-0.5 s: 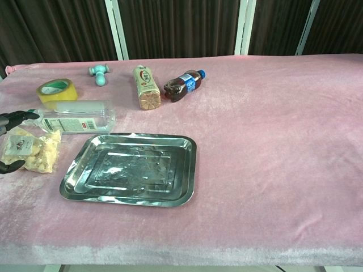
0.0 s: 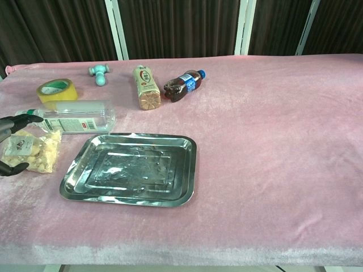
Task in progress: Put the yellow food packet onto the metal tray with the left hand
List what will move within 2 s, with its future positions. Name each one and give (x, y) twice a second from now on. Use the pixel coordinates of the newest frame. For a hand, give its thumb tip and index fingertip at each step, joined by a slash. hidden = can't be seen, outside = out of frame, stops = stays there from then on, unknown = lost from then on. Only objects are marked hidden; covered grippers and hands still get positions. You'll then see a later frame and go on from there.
yellow food packet: (32, 150) (32, 150) (46, 140) (102, 149) (109, 162)
left robot hand: (28, 164)/(43, 120) (36, 158)/(48, 134) (52, 133)/(60, 116) (103, 141)/(118, 121) (98, 157)/(118, 117)

